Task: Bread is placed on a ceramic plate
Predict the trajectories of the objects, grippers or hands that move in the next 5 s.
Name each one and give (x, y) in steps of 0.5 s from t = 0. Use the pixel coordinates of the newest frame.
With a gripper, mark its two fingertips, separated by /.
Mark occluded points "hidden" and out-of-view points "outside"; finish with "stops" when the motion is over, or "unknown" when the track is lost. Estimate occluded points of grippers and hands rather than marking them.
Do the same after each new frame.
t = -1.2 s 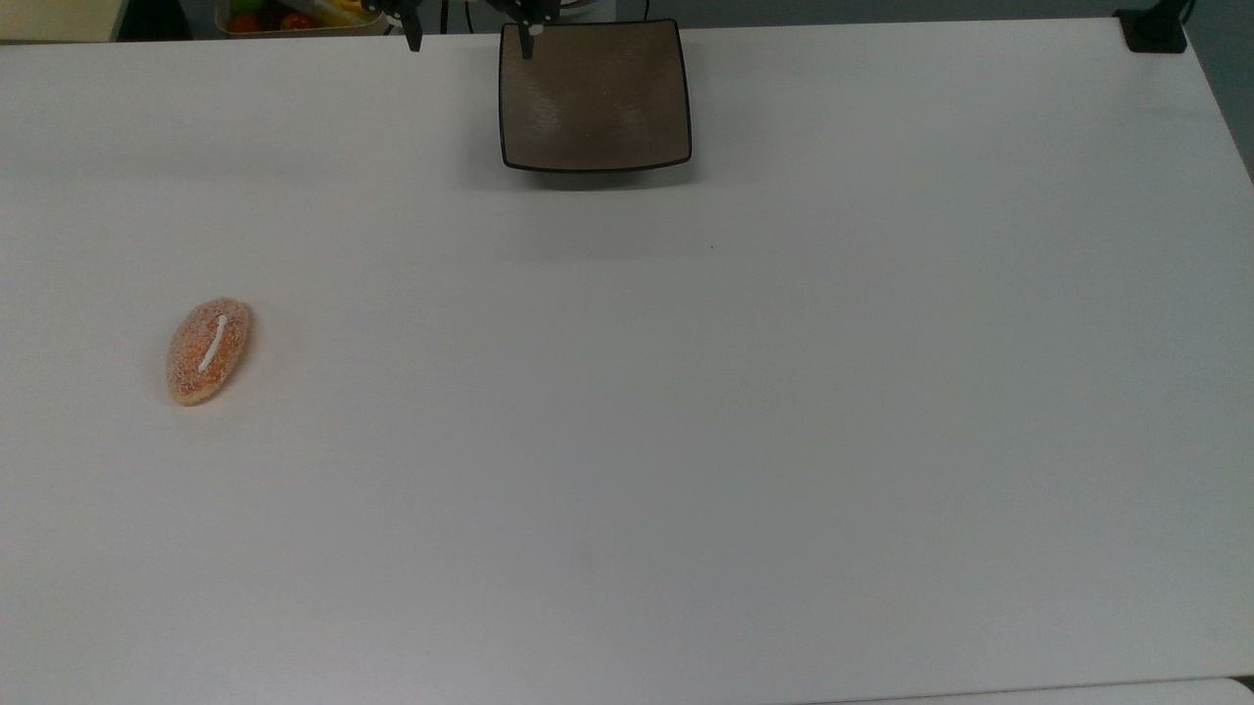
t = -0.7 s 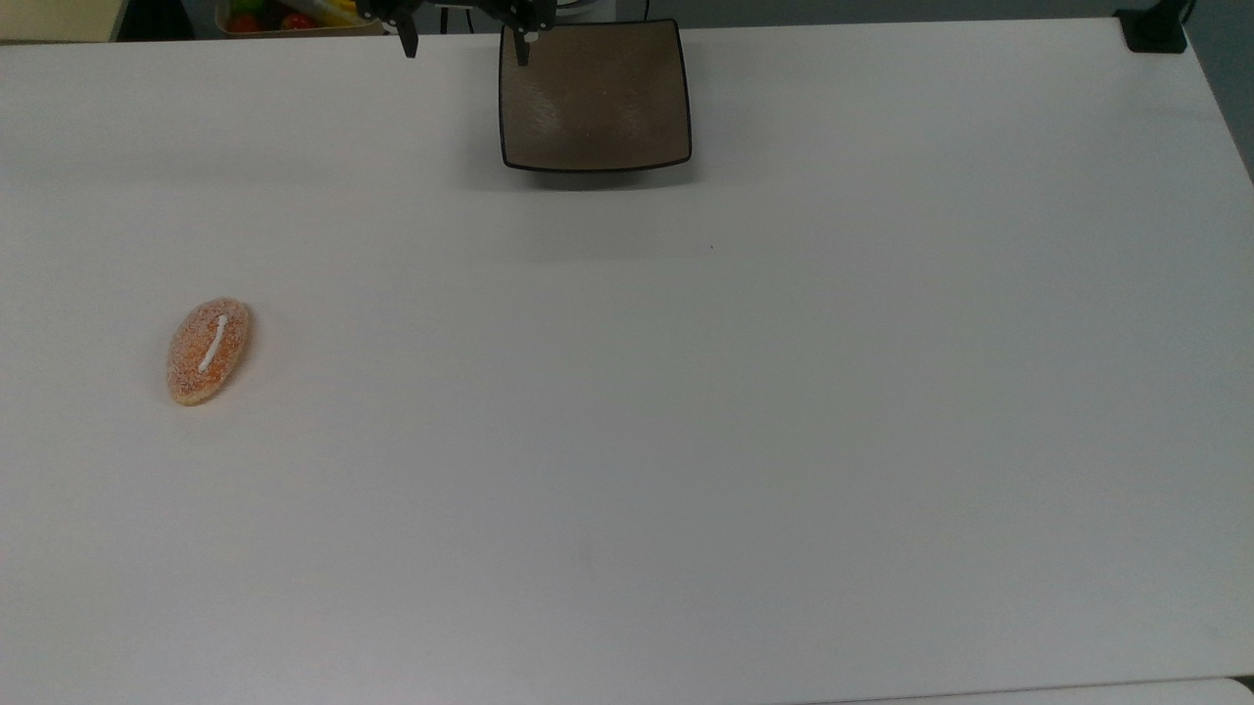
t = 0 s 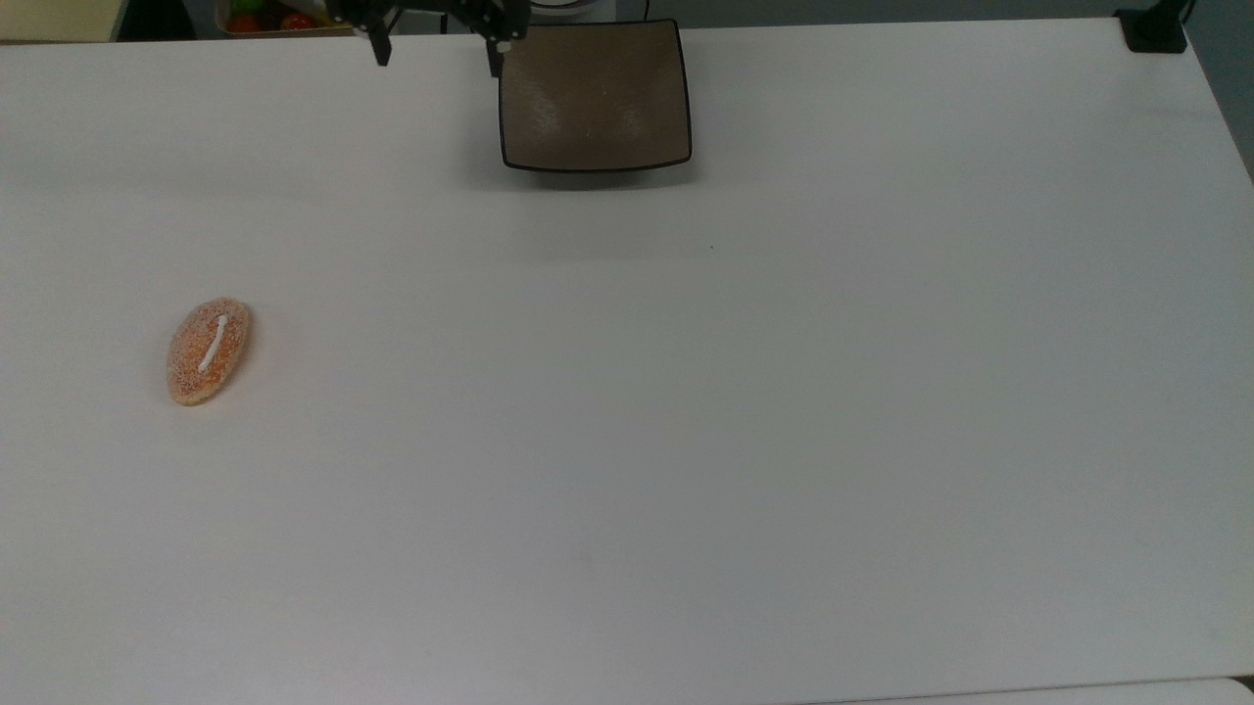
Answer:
oval bread roll: (210, 351) (210, 351) (210, 351) (205, 351) (193, 352) (185, 342) (240, 278) (377, 163) (506, 91) (569, 72) (591, 81)
gripper: (389, 60)/(490, 69) (286, 139)/(385, 160) (175, 240)/(264, 272) (150, 312)/(232, 345) (156, 351)/(224, 375) (148, 358)/(193, 375) (201, 292)/(249, 306) (358, 162)/(409, 171) (482, 87)/(529, 89) (552, 74)/(595, 70) (546, 79)/(610, 72)

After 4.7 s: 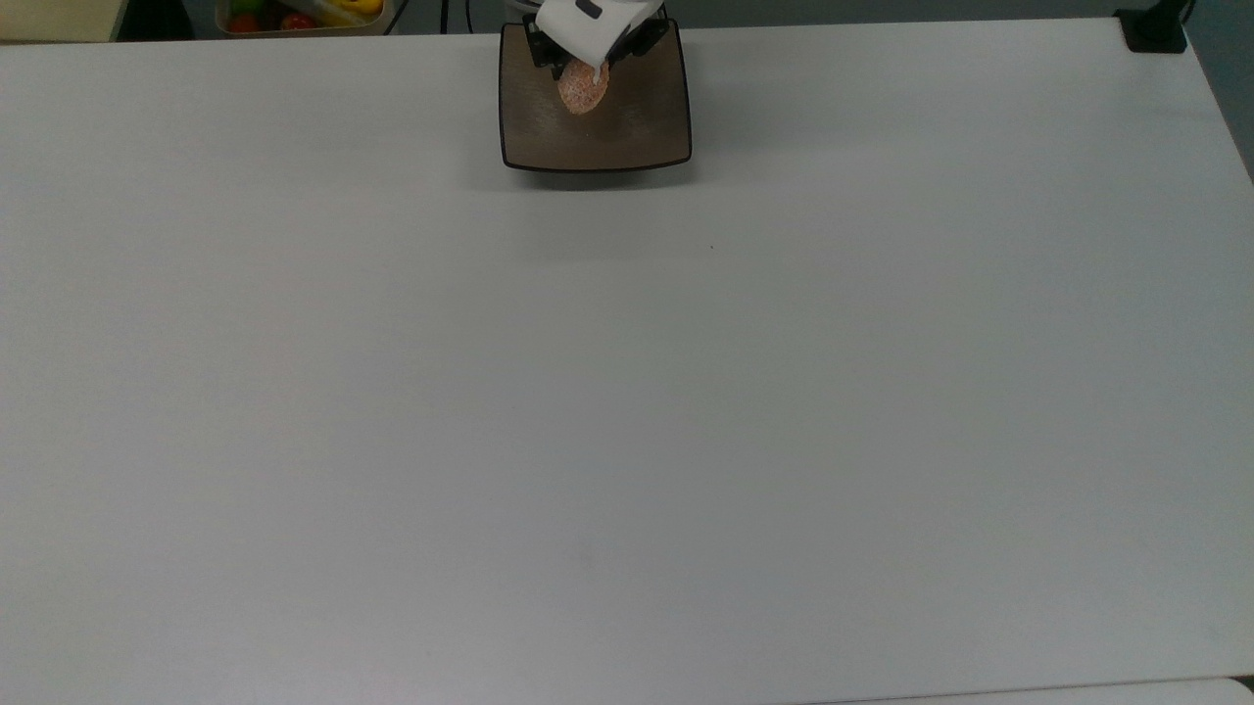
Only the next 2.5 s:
oval bread roll: (584, 70) (597, 90) stops
gripper: (555, 76)/(598, 71) (540, 80)/(618, 71) (530, 79)/(612, 73) (450, 55)/(550, 58) (416, 72)/(518, 88) (417, 70)/(519, 86)

